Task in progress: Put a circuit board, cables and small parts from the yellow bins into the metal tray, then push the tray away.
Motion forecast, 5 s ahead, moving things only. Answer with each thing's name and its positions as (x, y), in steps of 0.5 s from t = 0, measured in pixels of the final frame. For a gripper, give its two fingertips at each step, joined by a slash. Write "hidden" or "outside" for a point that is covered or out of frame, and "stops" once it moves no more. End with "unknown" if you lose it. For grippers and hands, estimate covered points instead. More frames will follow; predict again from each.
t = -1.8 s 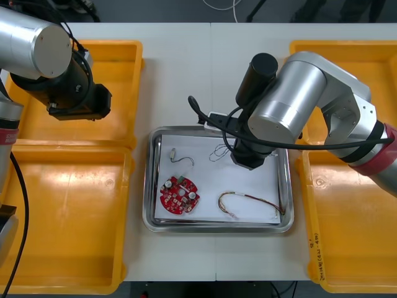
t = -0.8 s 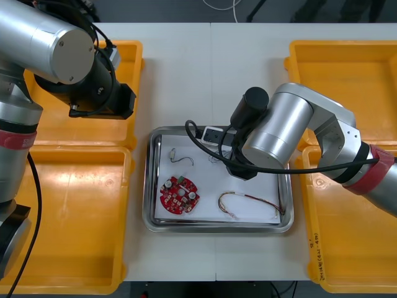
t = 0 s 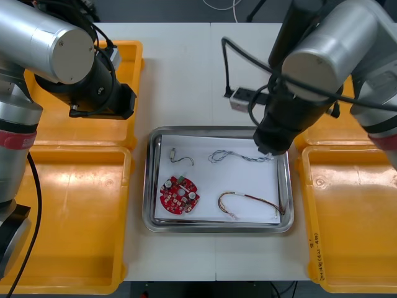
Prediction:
robot's left gripper: (122, 114)/(118, 114) (132, 119)/(128, 118) (155, 122)/(151, 120) (180, 132)/(176, 131) (188, 147)/(183, 146) (188, 152)/(184, 150) (196, 153)/(178, 147) (191, 146)/(172, 142) (162, 124)/(141, 124) (124, 99)/(103, 101) (89, 94)/(67, 96)
robot's right gripper: (262, 149)/(272, 132) (282, 106)/(301, 95) (349, 110)/(374, 105) outside outside outside outside outside (396, 161)/outside (393, 162)/outside (393, 162)/outside

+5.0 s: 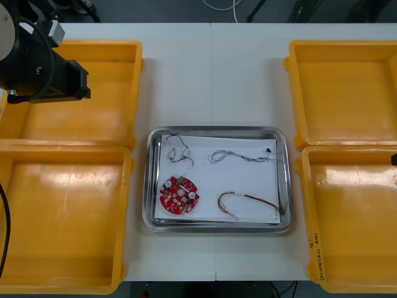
robot's left gripper: (89, 94)/(67, 96) (69, 109)/(46, 111) (46, 129)/(22, 132) (38, 148)/(13, 150) (36, 158)/(10, 160) stops
robot's right gripper: (393, 162)/outside (392, 162)/outside (390, 163)/outside (371, 153)/(394, 154) (309, 156)/(328, 146) (267, 174)/(281, 157) (243, 195)/(248, 172) (232, 216)/(232, 192) (226, 226)/(226, 203) (218, 225)/(218, 203) (219, 236)/(219, 214)

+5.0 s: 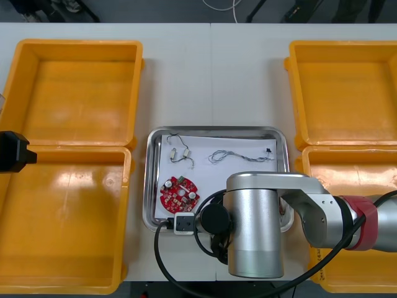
grey wire cable: (240, 156) (240, 156) (240, 156) (239, 155) (237, 154) (234, 148) (235, 136) (238, 122) (237, 109) (234, 97) (232, 86)
small white connector with wire: (181, 145) (181, 145) (181, 145) (179, 143) (178, 141) (175, 134) (177, 122) (181, 107) (182, 94) (180, 83) (179, 73)
small white connector with wire: (179, 157) (179, 157) (179, 157) (178, 156) (176, 154) (174, 148) (175, 135) (180, 119) (180, 106) (179, 94) (178, 84)
metal tray with white paper liner: (218, 179) (218, 179) (218, 179) (216, 178) (214, 176) (210, 169) (211, 155) (213, 138) (212, 124) (211, 112) (210, 100)
round red circuit board: (179, 195) (179, 195) (179, 195) (178, 193) (176, 191) (172, 184) (174, 170) (176, 152) (176, 137) (175, 125) (175, 113)
multicoloured wire cable: (248, 204) hidden hidden hidden hidden (241, 193) (241, 179) (242, 163) (240, 148) hidden hidden
robot's right gripper: (219, 236)/(219, 214) (219, 238)/(218, 216) (218, 237)/(218, 221) (215, 230)/(215, 224) (214, 228)/(214, 222) (207, 220)/(208, 214) (208, 202)/(209, 195) (211, 185)/(211, 179) (207, 170)/(207, 165) (205, 152)/(205, 147) (206, 137)/(206, 132)

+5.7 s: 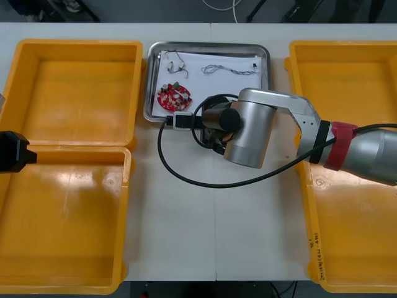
grey wire cable: (230, 70) (233, 64) (234, 63) (235, 62) (235, 61) (235, 61) hidden (235, 61) stops
small white connector with wire: (177, 59) (182, 52) stops
small white connector with wire: (176, 70) (181, 62) (182, 61) stops
metal tray with white paper liner: (208, 84) (211, 76) stops
round red circuit board: (174, 97) (178, 89) (179, 88) stops
robot's right gripper: (206, 123)/(206, 119) (209, 116)/(209, 112) (210, 113)/(211, 109) (210, 115)/(211, 106) (210, 117)/(212, 99) (222, 118)/(226, 100) (228, 120)/(239, 101) (274, 130)/(294, 117) (330, 126)/(354, 127) (386, 146)/outside outside

